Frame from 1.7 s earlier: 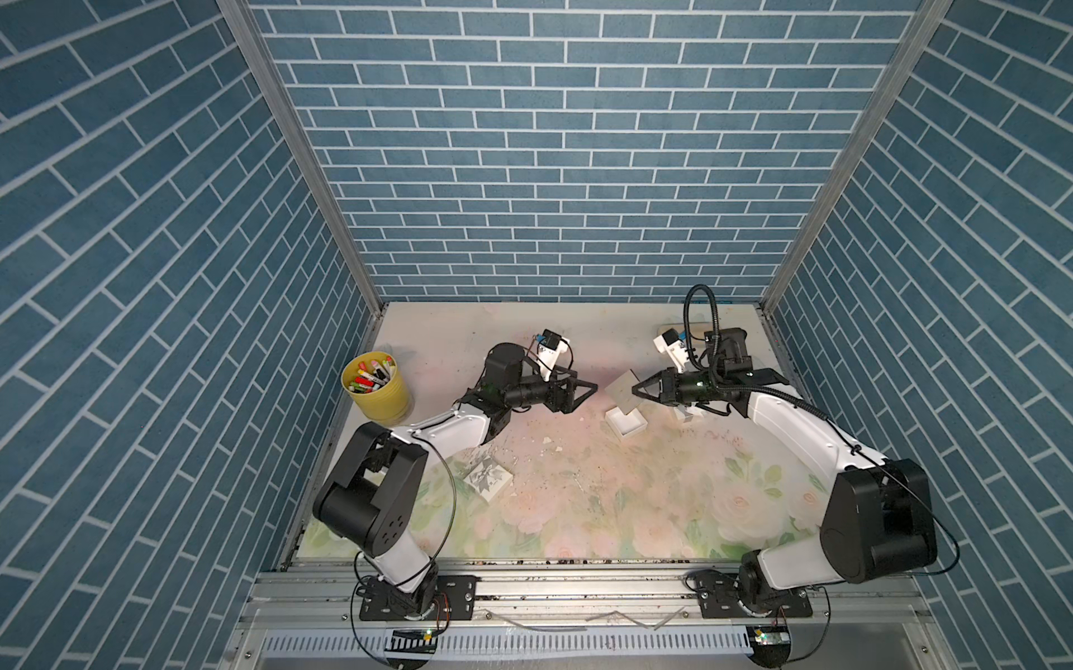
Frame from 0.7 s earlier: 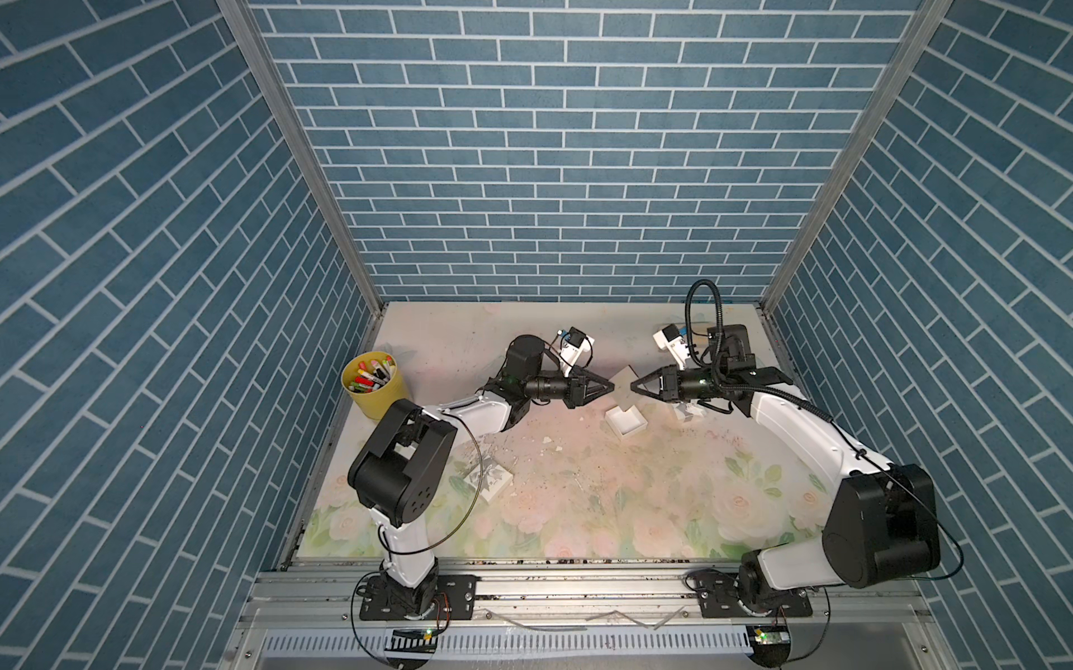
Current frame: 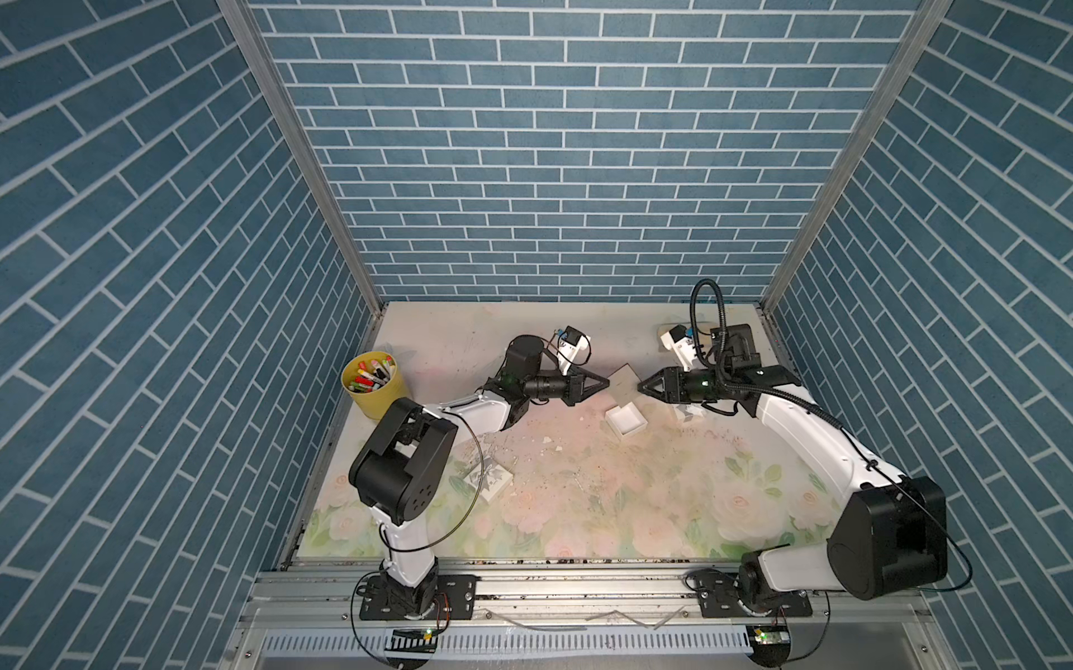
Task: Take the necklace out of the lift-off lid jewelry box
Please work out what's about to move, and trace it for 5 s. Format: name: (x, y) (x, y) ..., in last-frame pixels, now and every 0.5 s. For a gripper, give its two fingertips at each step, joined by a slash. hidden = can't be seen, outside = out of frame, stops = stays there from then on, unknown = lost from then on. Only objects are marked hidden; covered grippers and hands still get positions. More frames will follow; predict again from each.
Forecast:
gray foam insert: (624, 385) (622, 398) (624, 409) (625, 412) (624, 408) (625, 411) (625, 417) stops
robot's left gripper: (606, 381)/(608, 382) (604, 391)/(606, 392) (613, 403)/(615, 404) (612, 405)/(614, 406) (610, 400)/(612, 401) (612, 407)/(614, 408) (610, 413)/(612, 414) (613, 416)/(614, 416) (612, 418)/(616, 419) (604, 416)/(620, 423) (587, 412)/(604, 417)
robot's right gripper: (640, 387)/(648, 388) (654, 393)/(663, 394) (651, 398)/(659, 399) (645, 402)/(652, 403) (645, 402)/(650, 403) (644, 403)/(649, 403) (634, 414)/(637, 414) (629, 426)/(630, 426) (630, 423)/(635, 423) (623, 420)/(632, 419) (616, 411)/(628, 409)

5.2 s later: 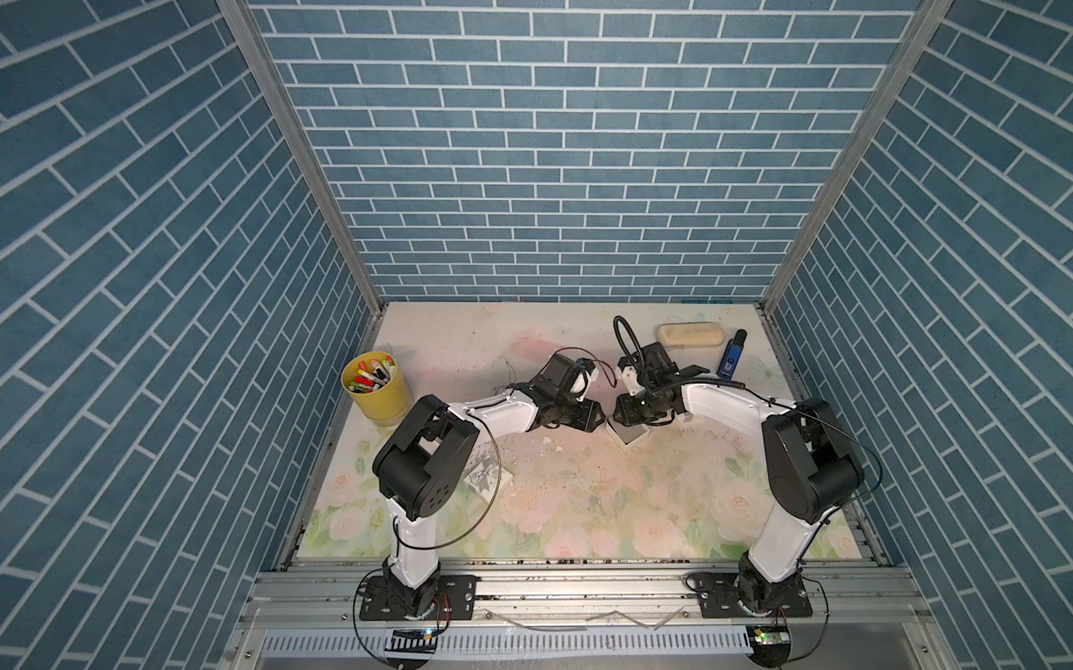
robot's left gripper: (588, 413)/(604, 418) (588, 414)/(604, 418) (587, 416)/(602, 420) (587, 415)/(602, 418) (587, 415)/(602, 418) (587, 415)/(602, 418) (581, 409)/(600, 414) (620, 395)/(640, 405) (623, 403)/(643, 414) (617, 415)/(635, 426) (611, 416)/(629, 427)
robot's right gripper: (614, 418)/(627, 416) (617, 427)/(629, 424) (620, 427)/(632, 424) (618, 413)/(629, 410) (616, 420)/(628, 417) (616, 425)/(630, 421) (628, 400)/(646, 396) (674, 390)/(707, 390) (671, 401)/(701, 401) (671, 389)/(700, 390) (653, 417)/(677, 427)

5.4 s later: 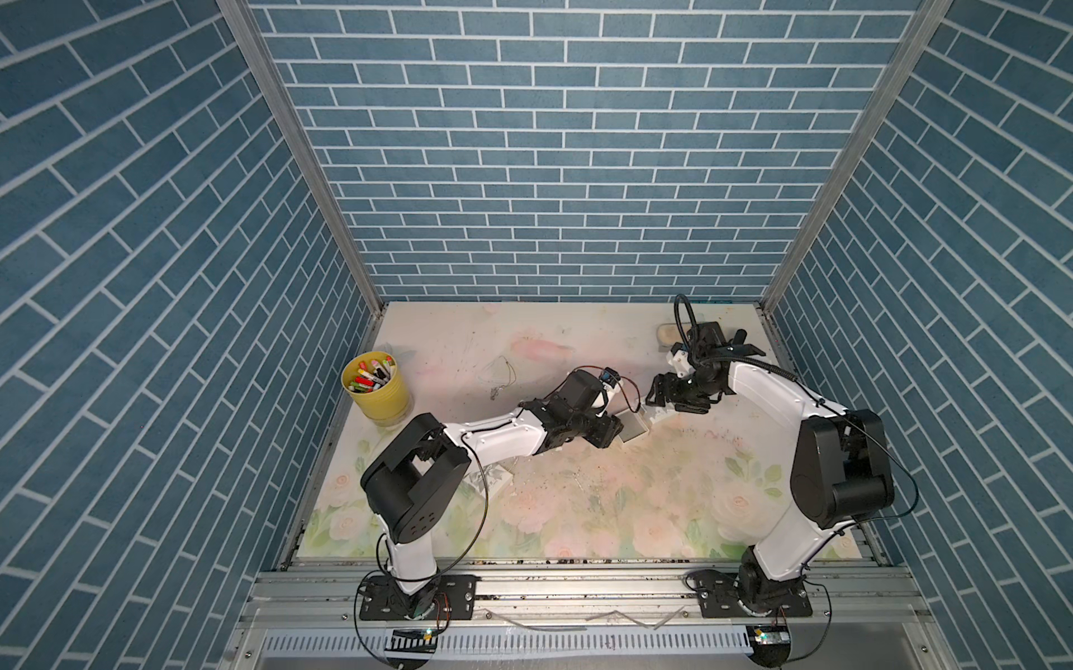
robot's left gripper: (603, 416)/(622, 428) (601, 416)/(620, 428) (598, 416)/(617, 427) (590, 414)/(610, 422) (577, 412)/(597, 414) (575, 418)/(596, 419) (575, 418)/(596, 419) (575, 418)/(596, 419) (572, 426)/(590, 426) (591, 425)/(600, 424) (605, 425)/(610, 425)
robot's right gripper: (647, 403)/(675, 408) (651, 407)/(677, 403) (645, 414)/(669, 410) (640, 413)/(665, 406) (653, 399)/(681, 390) (642, 399)/(670, 387) (642, 405)/(668, 392) (644, 404)/(665, 394) (643, 402)/(665, 396) (636, 413)/(658, 410) (631, 420)/(652, 417)

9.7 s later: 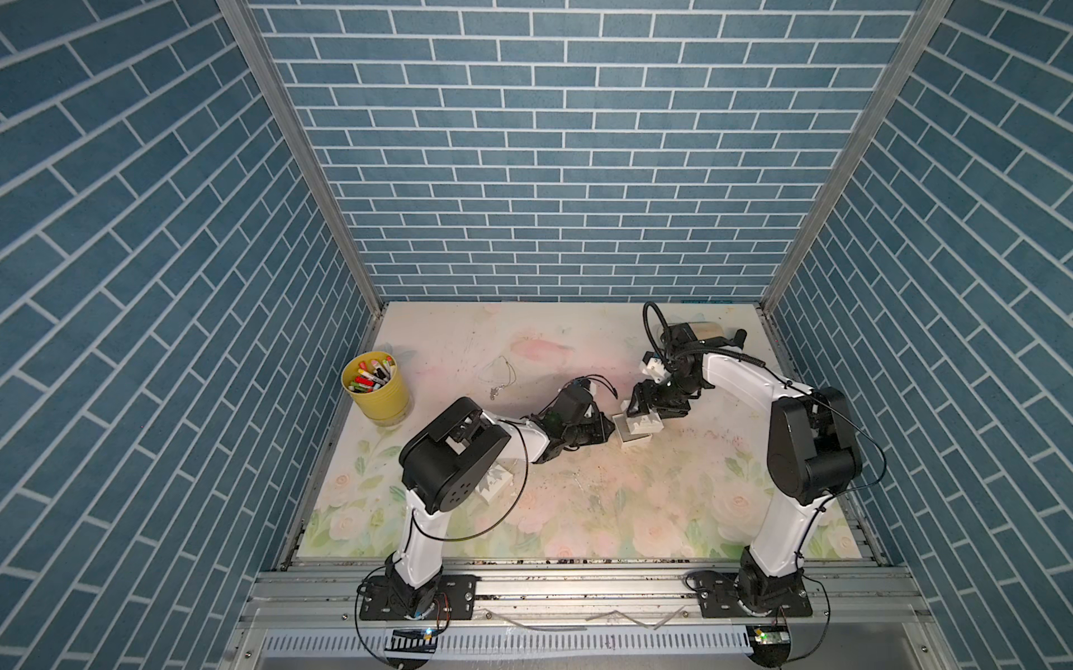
white jewelry box base: (630, 427) (630, 427) (632, 428) (634, 429) (634, 429) (634, 429) (634, 429) (637, 421) (644, 394) (644, 392) hidden
white box lid with bow: (642, 420) (642, 423) (640, 425) (639, 425) (637, 426) (635, 427) (635, 425) (637, 418) (644, 392) (644, 389) hidden
white gift box with gray bow: (488, 477) (488, 477) (488, 477) (488, 477) (488, 477) (488, 477) (488, 477) (488, 477) (488, 477) (490, 477) (521, 473)
robot's left gripper: (609, 428)/(614, 427) (609, 429)/(615, 428) (611, 430)/(616, 429) (612, 430)/(618, 429) (612, 430)/(618, 429) (612, 429)/(618, 428) (611, 429)/(618, 428) (587, 414)/(597, 412) (511, 396)/(542, 392) (439, 477)/(472, 458) (511, 453)/(533, 445)
robot's right gripper: (629, 415)/(654, 417) (629, 418)/(653, 421) (627, 420)/(651, 422) (626, 421)/(649, 423) (623, 422)/(648, 424) (621, 422)/(647, 426) (627, 424)/(649, 426) (627, 415)/(650, 415) (640, 380)/(666, 380) (612, 397)/(637, 392) (582, 416)/(604, 411)

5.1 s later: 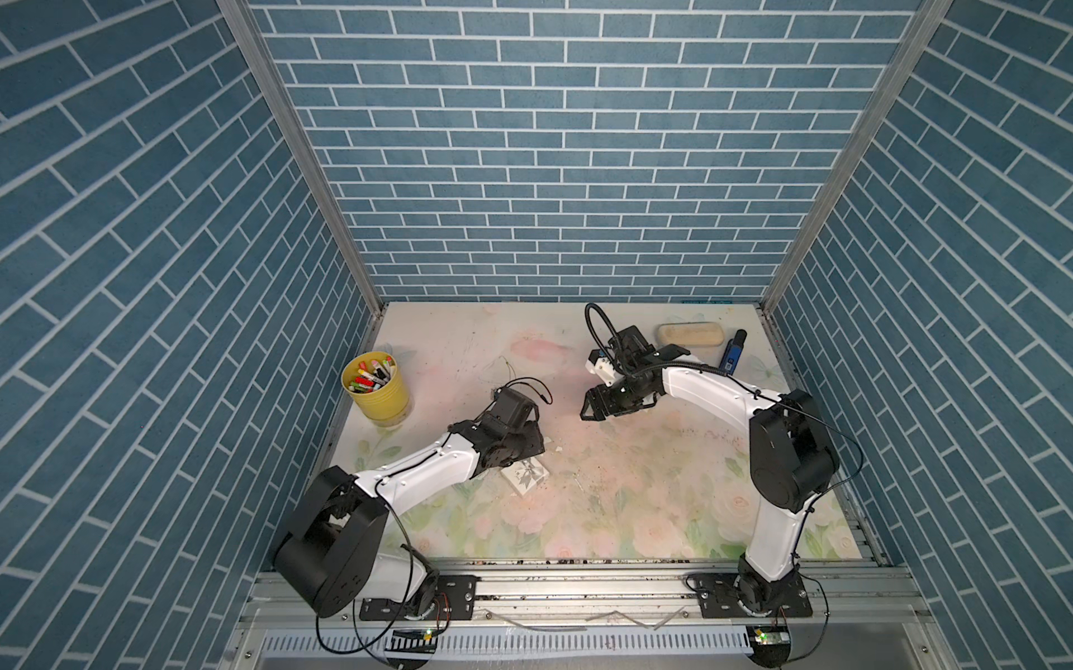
white gift box with gray bow: (525, 472) (525, 469) (525, 465) (529, 455) stops
robot's left gripper: (519, 446)/(541, 439) (482, 436)/(501, 429) (521, 425)/(527, 423) (516, 428)/(522, 425) (499, 446)/(510, 441) (495, 444)/(506, 439) (501, 464)/(508, 460) (518, 437)/(526, 434) (492, 443)/(510, 435) (482, 449)/(502, 440) (479, 452)/(499, 441)
robot's right gripper: (582, 417)/(604, 412) (572, 464)/(590, 460) (522, 500)/(532, 495) (549, 466)/(558, 463) (569, 441)/(584, 437) (556, 455)/(576, 449) (542, 415)/(558, 409) (564, 427)/(586, 417) (543, 454)/(564, 422) (536, 463)/(551, 431) (535, 468)/(550, 436)

